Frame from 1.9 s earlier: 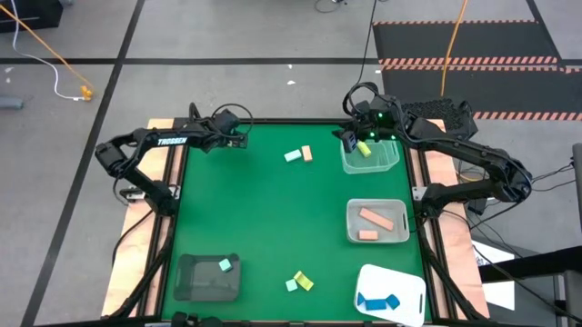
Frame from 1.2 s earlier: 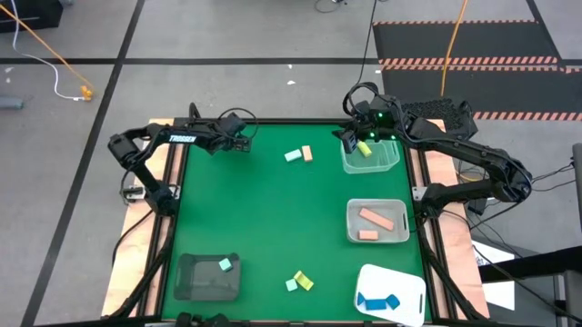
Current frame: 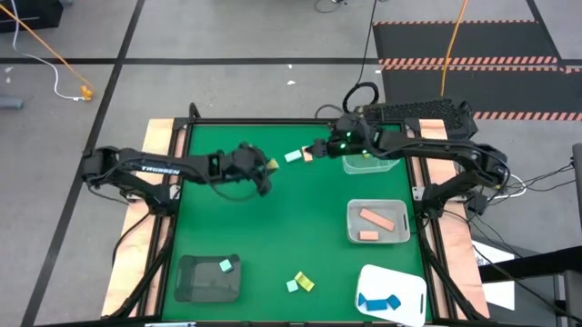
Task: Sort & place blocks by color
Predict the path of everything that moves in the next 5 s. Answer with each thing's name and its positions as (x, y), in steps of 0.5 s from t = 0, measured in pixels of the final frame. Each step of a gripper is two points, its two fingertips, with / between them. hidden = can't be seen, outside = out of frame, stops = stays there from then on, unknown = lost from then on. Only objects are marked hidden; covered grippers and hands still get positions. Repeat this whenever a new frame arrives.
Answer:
small yellow block: (272, 164) (278, 173) (281, 170) (285, 168) (302, 158) (342, 149) (366, 155) (364, 159) (361, 162) stops
robot's left gripper: (272, 162)/(276, 168) (279, 170)/(283, 177) (281, 172)/(285, 179) (281, 170)/(285, 177) (278, 163)/(285, 175) (272, 148)/(281, 157) (272, 142)/(281, 149) (274, 146)/(283, 153) (279, 154)/(286, 162) (285, 151)/(291, 160) (287, 152)/(294, 161)
robot's right gripper: (304, 150)/(311, 150) (282, 173)/(288, 173) (279, 177)/(284, 177) (280, 173)/(281, 173) (299, 159)/(301, 158) (347, 141)/(349, 141) (362, 142)/(365, 141) (357, 155)/(362, 154) (350, 151)/(360, 150) stops

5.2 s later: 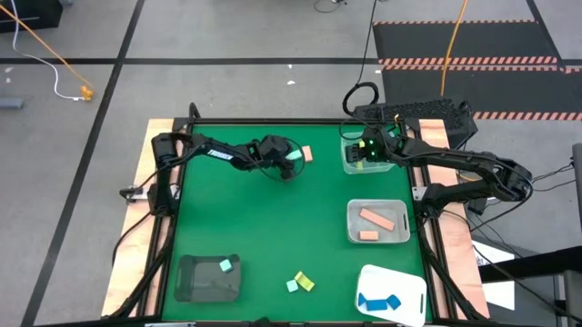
mint rectangular block: (293, 155) (292, 152) (294, 147) (299, 146) (294, 164) (289, 181) (277, 204) (234, 250) hidden hidden (210, 280)
robot's left gripper: (287, 152)/(293, 160) (288, 155)/(291, 160) (291, 146)/(295, 151) (298, 141)/(302, 147) (301, 145)/(305, 149) (304, 163)/(306, 168) (276, 202)/(279, 208) (229, 260)/(233, 264) (206, 276)/(214, 279) (209, 284)/(220, 285) (242, 265)/(249, 267)
robot's right gripper: (349, 149)/(359, 148) (349, 149)/(359, 148) (346, 148)/(356, 148) (338, 149)/(346, 148) (325, 147)/(331, 143) (320, 157)/(326, 152) (315, 175)/(319, 169) (315, 207)/(315, 198) (321, 232)/(320, 220) (318, 253)/(317, 241) (304, 269)/(303, 256)

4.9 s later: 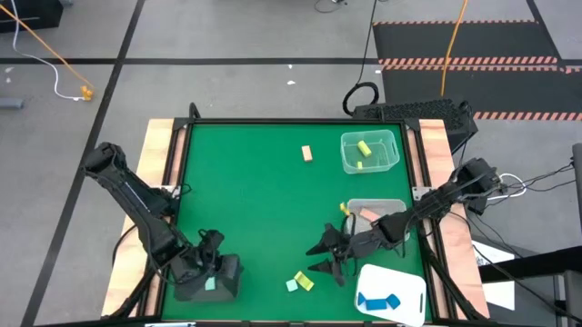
yellow arch block: (304, 281) (304, 281) (304, 281) (304, 281) (304, 279) (302, 273) (301, 264) (305, 240) (319, 202) (333, 165) hidden
robot's left gripper: (235, 270)/(242, 271) (266, 257)/(268, 262) (270, 250)/(271, 257) (269, 250)/(271, 259) (269, 253)/(270, 261) (269, 251)/(271, 260) (273, 242)/(275, 250) (278, 229)/(281, 236) (283, 210)/(288, 215) (286, 189)/(292, 195) (282, 152)/(290, 157)
robot's right gripper: (308, 267)/(306, 254) (299, 266)/(300, 252) (306, 272)/(309, 259) (306, 297)/(306, 277) (303, 291)/(305, 272) (300, 281)/(302, 264) (300, 275)/(301, 268) (301, 246)/(302, 239) (322, 199)/(324, 191) (330, 168)/(333, 161) (352, 147)/(357, 142)

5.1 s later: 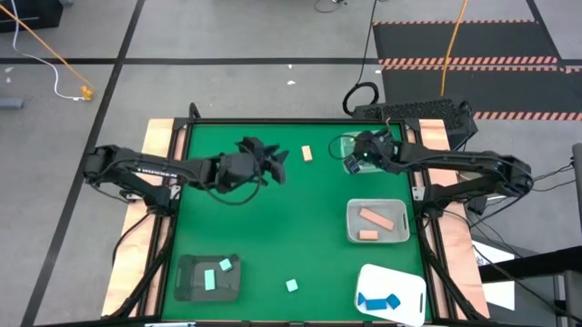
robot's left gripper: (281, 146)/(289, 151) (276, 132)/(285, 137) (277, 134)/(285, 137) (277, 133)/(285, 136) (274, 125)/(283, 128) (276, 124)/(284, 128) (271, 130)/(280, 135) (254, 148)/(262, 155) (252, 156)/(259, 163) stops
robot's right gripper: (354, 148)/(359, 144) (356, 154)/(362, 151) (352, 155)/(363, 151) (330, 139)/(338, 135) (313, 142)/(321, 137) (304, 149)/(315, 144) (302, 156)/(313, 153) (301, 153)/(312, 150) (300, 152)/(311, 149) (300, 159)/(311, 154) (303, 161)/(308, 159)

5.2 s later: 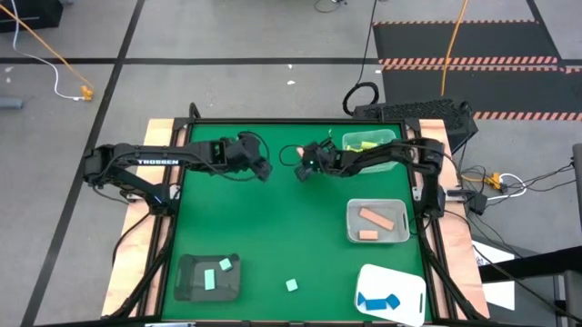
peach rectangular block: (303, 154) (309, 147) (320, 135) (340, 169) (360, 202) (373, 222) (375, 224) stops
robot's left gripper: (258, 153)/(266, 159) (270, 148)/(278, 150) (283, 142)/(290, 146) (280, 145)/(287, 149) (282, 179)/(288, 183) (281, 217)/(284, 226) (286, 251)/(285, 263) (289, 274)/(286, 287) (290, 277)/(285, 288) (293, 281)/(287, 293) (298, 280)/(293, 292)
robot's right gripper: (301, 163)/(306, 160) (309, 147)/(313, 143) (322, 143)/(325, 138) (366, 206)/(369, 202) (383, 234)/(386, 229) (376, 239)/(382, 226) (350, 244)/(349, 230) (339, 238)/(337, 223) stops

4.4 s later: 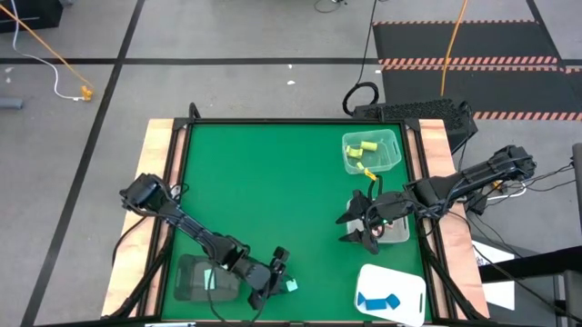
mint cube: (291, 285) (291, 285) (291, 285) (296, 286) (308, 289) (320, 293) (329, 296) stops
robot's left gripper: (293, 282)/(287, 294) (297, 281)/(292, 293) (298, 280)/(292, 298) (298, 275)/(292, 296) (298, 278)/(297, 279) (305, 276)/(305, 280) (304, 277)/(303, 287) (304, 270)/(304, 280) (302, 248)/(302, 258) (290, 250)/(292, 259) (280, 247)/(281, 258)
robot's right gripper: (339, 239)/(336, 223) (339, 239)/(336, 223) (339, 239)/(336, 223) (339, 239)/(336, 223) (339, 239)/(336, 223) (339, 239)/(336, 223) (339, 239)/(336, 223) (332, 230)/(331, 214) (328, 221)/(324, 209) (316, 257)/(315, 242) (319, 295)/(317, 279)

